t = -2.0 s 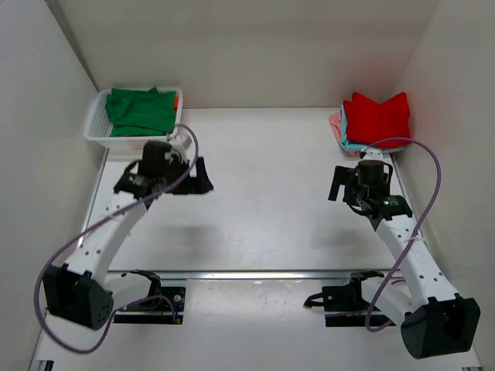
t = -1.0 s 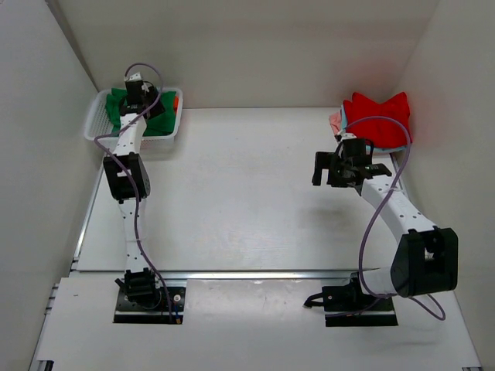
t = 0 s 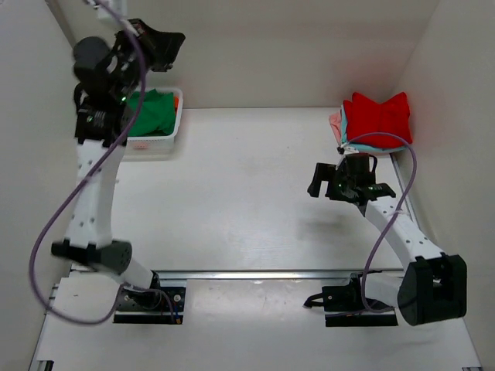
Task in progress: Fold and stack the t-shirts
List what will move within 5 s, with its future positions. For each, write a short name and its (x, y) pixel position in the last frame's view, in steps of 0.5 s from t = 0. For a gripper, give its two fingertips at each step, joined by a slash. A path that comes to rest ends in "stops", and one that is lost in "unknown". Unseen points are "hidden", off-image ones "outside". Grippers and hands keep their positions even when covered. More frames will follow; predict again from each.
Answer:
green t-shirt: (141, 113) (141, 113) (140, 113) (147, 108) (177, 111) (224, 174) (242, 198) stops
robot's left gripper: (180, 34)/(180, 34) (158, 100)/(171, 95) (150, 113)/(163, 107) (157, 107)/(157, 107) (194, 72)/(194, 72) (203, 168)/(209, 165) (211, 207)/(218, 206) (207, 225)/(219, 222) (207, 225)/(219, 222) (207, 218)/(220, 214) (212, 221)/(212, 221)
robot's right gripper: (308, 190)/(335, 193) (310, 195)/(336, 199) (310, 191)/(335, 196) (310, 187)/(334, 192) (309, 196)/(333, 201) (300, 203)/(323, 207) (294, 215)/(302, 216) (291, 215)/(302, 216) (291, 218)/(303, 218) (287, 221)/(300, 221) (292, 219)/(293, 219)

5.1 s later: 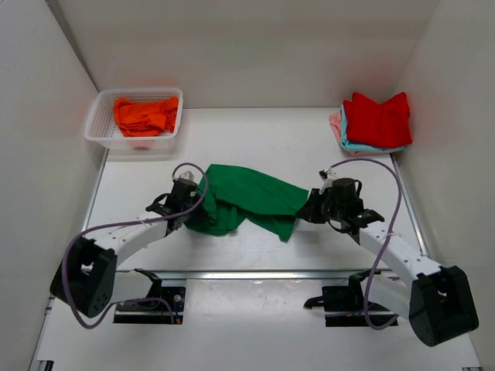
green t-shirt: (244, 199) (252, 192) (257, 190) (250, 207) (257, 197) (256, 191) (256, 191) (257, 191) (258, 188) (258, 160) (258, 126)
robot's left gripper: (208, 215)/(208, 215) (184, 161)/(184, 161) (142, 139)/(142, 139) (156, 134)/(156, 134) (180, 158)/(188, 153) (185, 236)/(195, 232) (202, 248)/(207, 246) (204, 251)/(204, 251) (203, 251)/(203, 251) (204, 148)/(204, 148) (183, 106)/(183, 106)
robot's right gripper: (297, 213)/(299, 213) (323, 171)/(325, 171) (367, 146)/(370, 146) (365, 124)/(368, 123) (340, 131)/(352, 135) (333, 198)/(349, 202) (332, 207)/(351, 213) (332, 206)/(351, 212) (342, 214)/(350, 216) (334, 125)/(336, 125) (354, 103)/(356, 103)

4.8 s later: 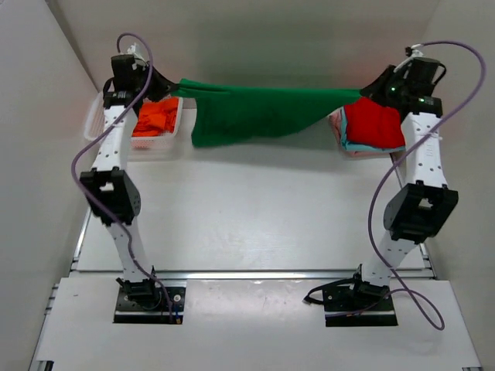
green t-shirt: (258, 111) (258, 156) (255, 187) (254, 190) (255, 182) (256, 178) (256, 176) (256, 175) (257, 181) (256, 197) (256, 202)
robot's left gripper: (178, 87)/(178, 87) (198, 185)/(198, 185) (197, 232)/(197, 232) (198, 228)/(198, 228) (196, 204)/(196, 204) (196, 193)/(196, 193) (193, 184)/(195, 182) (196, 184)/(202, 179) (209, 205)/(215, 202) (195, 228)/(199, 226) (202, 170)/(212, 165)
robot's right gripper: (360, 92)/(362, 93) (329, 187)/(331, 188) (326, 227)/(328, 228) (332, 226)/(334, 227) (341, 210)/(343, 212) (342, 203)/(344, 205) (343, 193)/(345, 194) (332, 187)/(342, 193) (316, 200)/(323, 203) (322, 222)/(330, 227) (327, 171)/(340, 177)

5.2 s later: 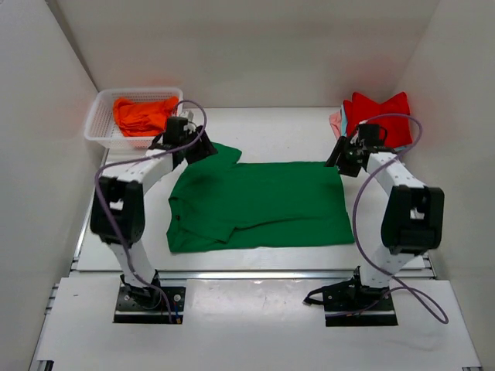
green t-shirt: (256, 202) (256, 202) (256, 202) (256, 203) (256, 203) (257, 208) (259, 215) (259, 219) (259, 220) (260, 218) (261, 207)
robot's left gripper: (204, 156)/(216, 151) (194, 138)/(211, 134) (211, 149)/(211, 149) (206, 153)/(206, 153) (205, 152)/(205, 152) (193, 155)/(193, 155) (187, 195)/(187, 195) (186, 213)/(186, 213) (184, 217)/(190, 216) (199, 215)/(203, 215) (223, 179)/(226, 178)
robot's right gripper: (326, 165)/(339, 171) (326, 159)/(340, 165) (328, 160)/(343, 166) (328, 159)/(339, 164) (331, 162)/(333, 163) (343, 163)/(345, 164) (343, 191)/(345, 192) (346, 204)/(348, 204) (342, 206)/(351, 210) (323, 190)/(333, 191) (310, 218)/(318, 220)

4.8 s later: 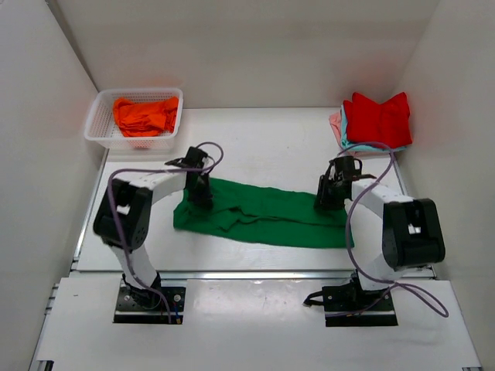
green t-shirt: (261, 216) (261, 195) (239, 197) (236, 195) (236, 195) (236, 196) (237, 185) (237, 172) stops
robot's left gripper: (209, 206)/(211, 206) (239, 151)/(240, 150) (236, 143)/(238, 143) (224, 141)/(229, 140) (197, 249)/(208, 249) (210, 256)/(211, 256) (214, 229)/(214, 229) (214, 182)/(214, 182) (205, 185)/(210, 181) (205, 210)/(212, 206) (214, 207)/(214, 207)
robot's right gripper: (315, 207)/(324, 208) (280, 231)/(286, 233) (243, 246)/(248, 246) (261, 231)/(270, 230) (260, 262)/(273, 261) (257, 263)/(260, 263) (264, 241)/(266, 241) (261, 187)/(263, 187) (276, 182)/(287, 183) (265, 212)/(277, 215) (261, 210)/(263, 210)

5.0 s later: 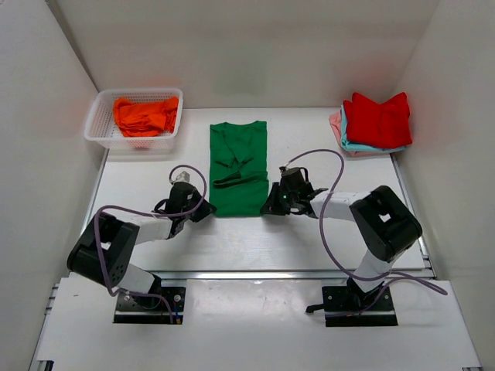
green t-shirt: (238, 170) (235, 177) (236, 190) (236, 173) (237, 164) (236, 163) (253, 157) (279, 148) (316, 132) (362, 121) (365, 122)
robot's left gripper: (215, 208)/(215, 208) (210, 201)/(210, 201) (206, 235)/(206, 235) (205, 164)/(205, 164) (196, 153)/(200, 149) (214, 173)/(217, 171) (206, 176)/(209, 174) (188, 172)/(192, 170) (188, 178)/(192, 176) (188, 181)/(192, 179) (189, 185)/(194, 182)
robot's right gripper: (261, 210)/(262, 211) (263, 202)/(265, 202) (267, 234)/(269, 234) (264, 167)/(265, 167) (277, 141)/(292, 146) (251, 165)/(265, 171) (249, 164)/(251, 165) (287, 142)/(289, 141) (328, 121)/(331, 120) (393, 107)/(396, 107) (381, 119)/(398, 121)

